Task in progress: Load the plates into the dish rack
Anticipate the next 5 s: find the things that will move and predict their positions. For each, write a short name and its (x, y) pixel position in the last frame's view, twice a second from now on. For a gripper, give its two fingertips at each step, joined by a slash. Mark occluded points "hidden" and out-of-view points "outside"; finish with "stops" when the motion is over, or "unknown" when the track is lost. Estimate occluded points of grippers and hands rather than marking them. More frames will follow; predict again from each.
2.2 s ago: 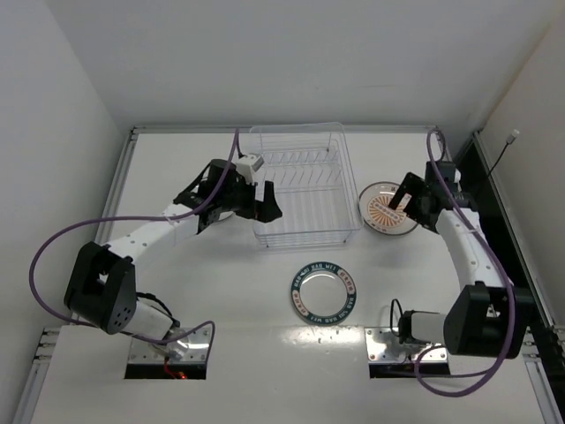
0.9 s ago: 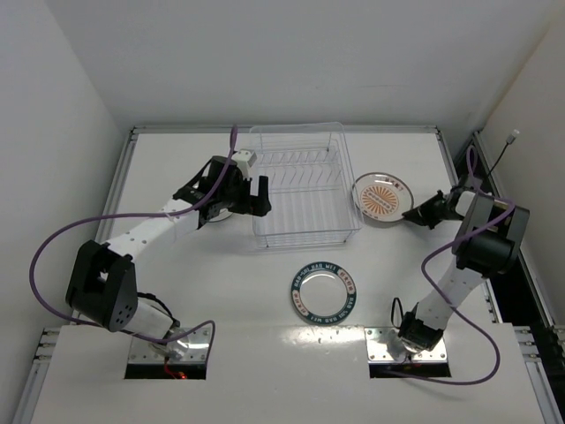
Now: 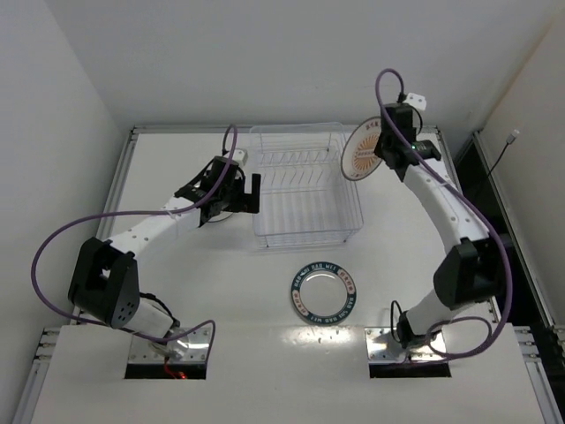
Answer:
orange sunburst plate: (365, 148) (346, 155) (335, 156) (315, 161) (314, 162) (322, 160) (328, 159) (330, 158) stops
white plate with thin dark rim: (215, 199) (215, 199) (215, 199) (215, 199) (215, 199) (215, 199) (215, 199) (215, 199) (215, 199) (219, 196) (227, 192)
white wire dish rack: (305, 185) (305, 185) (301, 184) (279, 184) (277, 184) (287, 183) (293, 183) (295, 183) stops
robot's left gripper: (229, 200)/(259, 203) (227, 201)/(257, 204) (224, 201)/(254, 203) (199, 203)/(226, 194) (200, 216)/(222, 202) (228, 211)/(240, 202) (256, 224)/(275, 216) (218, 201)/(246, 195) (182, 210)/(208, 195) (196, 219)/(213, 201) (213, 215)/(213, 215)
robot's right gripper: (386, 146)/(386, 146) (368, 143)/(368, 143) (343, 145)/(347, 144) (335, 142)/(361, 141) (312, 149)/(337, 147) (309, 179)/(331, 178) (319, 184)/(341, 184) (325, 182)/(347, 182) (325, 185)/(347, 185) (329, 185)/(350, 186) (333, 183)/(355, 184)

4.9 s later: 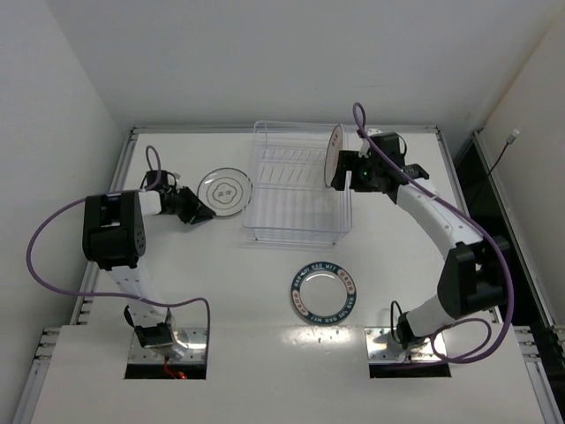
white plate with thin dark rim: (225, 192) (216, 194) (213, 203) (215, 208) (214, 204) (211, 194) (215, 166) (232, 168) (257, 176) (260, 184) (262, 187)
robot's left gripper: (214, 215)/(215, 214) (191, 200)/(191, 200) (190, 189)/(190, 189) (184, 211)/(188, 207) (195, 214)/(198, 209) (198, 211)/(198, 211) (193, 180)/(193, 180) (214, 183)/(214, 183) (234, 186)/(234, 186) (236, 190)/(236, 190) (236, 190)/(236, 190)
robot's right gripper: (333, 183)/(354, 185) (328, 183)/(348, 184) (321, 184)/(339, 184) (320, 185)/(338, 184) (320, 185)/(338, 184) (321, 186)/(338, 185) (317, 188)/(332, 187) (297, 185)/(308, 186) (274, 180)/(284, 181) (292, 173)/(304, 173) (291, 174)/(302, 174)

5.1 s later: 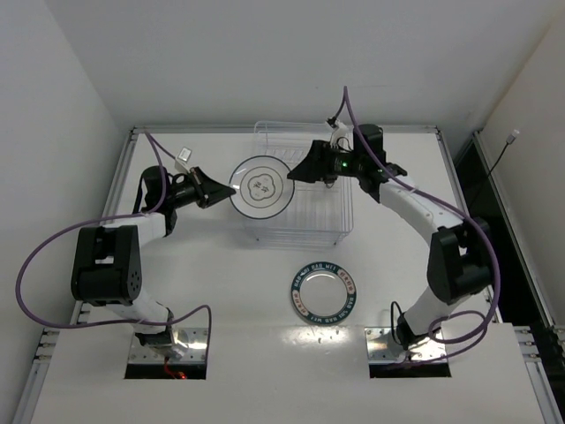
white plate with thin dark rim: (262, 187) (263, 185) (286, 171) (316, 153) (324, 151) (322, 158) (327, 159) stops
green-rimmed plate with lettering: (323, 293) (323, 293) (323, 293) (323, 293) (323, 293) (323, 293) (323, 293) (323, 293) (323, 293) (324, 289) (325, 268)
robot's left gripper: (236, 190)/(236, 190) (236, 189)/(236, 189) (234, 195)/(238, 187) (233, 197)/(238, 189) (233, 199)/(239, 191) (233, 199)/(239, 191) (219, 197)/(228, 189) (203, 194)/(215, 185) (201, 193)/(214, 185) stops
robot's right gripper: (288, 177)/(299, 177) (281, 192)/(281, 192) (322, 148)/(322, 148) (337, 147)/(337, 147) (335, 155)/(335, 155) (327, 163)/(336, 162) (368, 205)/(396, 209) (356, 262)/(379, 272) (347, 274)/(357, 287) (347, 288)/(347, 289) (350, 277)/(350, 277)

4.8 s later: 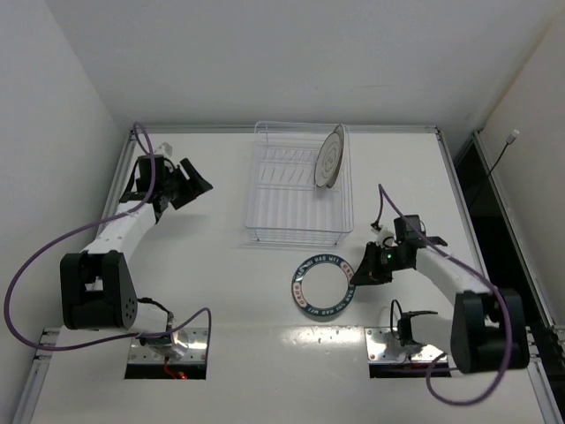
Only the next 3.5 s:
green-rimmed plate with lettering: (324, 285) (327, 239) (332, 141) (322, 140) (316, 142) (313, 146) (311, 154) (313, 158)
robot's right gripper: (350, 283)/(350, 283) (357, 238)/(357, 238) (352, 139)/(352, 139) (333, 139)/(333, 139) (330, 142)/(330, 142) (332, 140)/(332, 140) (320, 153)/(321, 153) (305, 174)/(336, 171)

